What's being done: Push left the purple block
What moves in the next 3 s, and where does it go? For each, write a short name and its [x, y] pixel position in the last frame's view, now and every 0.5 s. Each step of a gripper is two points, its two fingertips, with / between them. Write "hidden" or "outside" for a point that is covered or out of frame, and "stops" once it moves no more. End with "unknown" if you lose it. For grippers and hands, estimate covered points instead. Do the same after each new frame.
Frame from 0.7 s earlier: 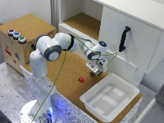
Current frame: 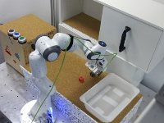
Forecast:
gripper: [99, 72]/[92, 66] [99, 72]/[92, 66] [100, 68]/[93, 64] [99, 70]/[91, 66] [100, 73]/[93, 69] [98, 73]/[94, 71] [96, 74]/[96, 74]

